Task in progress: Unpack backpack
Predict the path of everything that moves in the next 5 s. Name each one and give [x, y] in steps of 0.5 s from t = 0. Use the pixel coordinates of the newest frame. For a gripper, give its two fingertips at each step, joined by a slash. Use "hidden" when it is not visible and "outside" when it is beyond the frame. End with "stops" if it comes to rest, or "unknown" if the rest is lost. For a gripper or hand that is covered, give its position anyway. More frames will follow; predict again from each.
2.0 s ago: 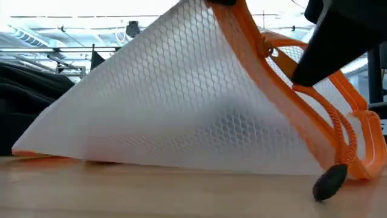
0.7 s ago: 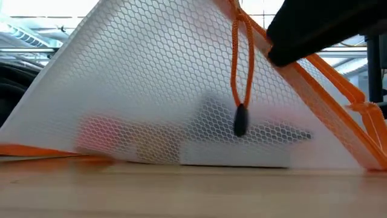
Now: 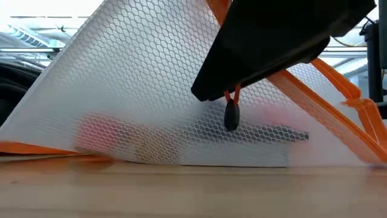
white mesh zipper pouch with orange trim: [187, 90] [187, 90] [188, 88] [188, 75] [190, 64] [193, 58] [197, 51] [186, 40] [187, 38] [206, 45] [233, 54]
right gripper: [198, 99]/[212, 98] [245, 114]/[243, 107] [322, 129]/[314, 120] outside outside outside outside outside outside outside outside

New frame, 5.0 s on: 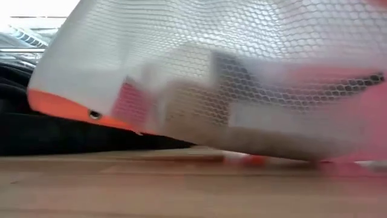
white mesh zipper pouch with orange trim: [233, 54] [242, 51] [236, 67] [272, 33] [286, 37] [297, 39] [288, 32] [249, 21] [245, 27] [262, 35] [267, 38]
left gripper: outside outside outside outside outside [141, 102]/[134, 97] [141, 113]/[134, 109] [139, 115]/[133, 113] [140, 109]/[134, 107] [134, 78]/[128, 76] [111, 105]/[106, 101]

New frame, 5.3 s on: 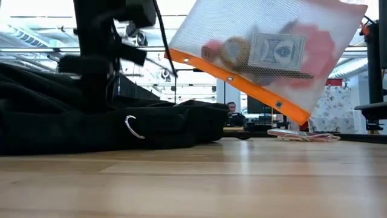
white mesh zipper pouch with orange trim: [269, 39] [266, 38] [245, 5] [242, 0] [219, 0] [205, 0] [193, 2] [175, 12] [160, 31] [160, 20] [156, 13]
black backpack: [80, 115] [82, 114] [97, 103] [103, 96] [102, 91] [102, 85] [102, 87] [102, 91] [103, 100] stops
left gripper: [97, 122]/[92, 118] [112, 116]/[106, 113] [157, 64]/[151, 61] [186, 36]/[178, 31] [163, 21]/[154, 18] outside [89, 17]/[83, 14] [84, 27]/[78, 24] [92, 36]/[86, 34] [94, 36]/[88, 34] outside

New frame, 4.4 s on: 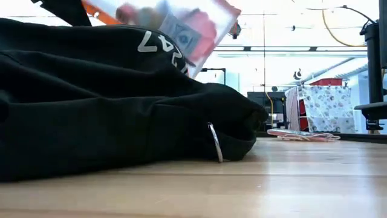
white mesh zipper pouch with orange trim: [160, 21] [157, 14] [151, 9] [130, 42] [124, 39] [131, 41] [134, 41] [145, 19] [174, 10] [203, 0] [193, 0]
black backpack: [103, 100] [103, 102] [103, 104] [103, 105] [103, 105] [103, 105] [103, 109] [106, 118] stops
left gripper: [94, 36]/[88, 34] outside outside outside outside outside outside outside outside [107, 56]/[105, 64] [99, 80]/[104, 81]
right gripper: outside outside outside [151, 0]/[157, 5] [152, 0]/[158, 2] [161, 0]/[167, 2] [164, 0]/[169, 12] outside outside outside outside

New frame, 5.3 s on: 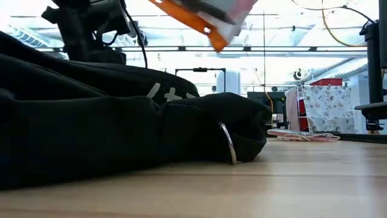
white mesh zipper pouch with orange trim: [187, 0] [184, 0] [187, 0] [209, 0] [211, 0] [213, 0] [204, 0] [173, 7] [141, 28] [134, 45] [151, 50]
black backpack: [106, 116] [100, 116] [91, 115] [91, 115] [91, 115] [92, 114] [94, 105] [97, 90] [100, 89] [106, 91] [106, 99]
left gripper: [94, 94]/[103, 91] [102, 88]/[109, 88] [108, 91]/[115, 91] [131, 31]/[127, 51] [106, 53]/[107, 64] [82, 75]/[87, 78] [68, 88]/[76, 86] outside outside outside outside

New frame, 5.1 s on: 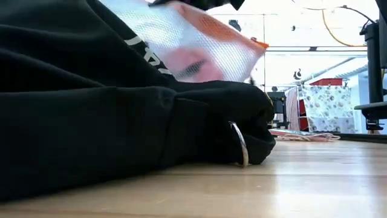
white mesh zipper pouch with orange trim: [154, 51] [164, 63] [166, 65] [161, 52] [160, 48] [165, 58] [159, 70] [157, 74] [142, 69] [130, 65] [129, 65]
black backpack: [106, 101] [108, 104] [109, 105] [109, 105] [109, 105] [109, 107] [102, 113] [100, 115] [100, 117] stops
left gripper: outside outside [82, 39]/[88, 39] outside outside [106, 45]/[112, 45] [125, 60]/[131, 60] [122, 66]/[129, 66] [122, 48]/[129, 48] [124, 33]/[130, 33] [124, 35]/[130, 35]
right gripper: [149, 5]/[157, 10] [182, 25]/[188, 28] [187, 28]/[194, 31] [205, 16]/[211, 21] [203, 12]/[209, 17] [192, 27]/[199, 30] [177, 47]/[197, 55] [175, 50]/[201, 66] [223, 54]/[231, 54] [254, 65]/[249, 49] [276, 84]/[269, 80]

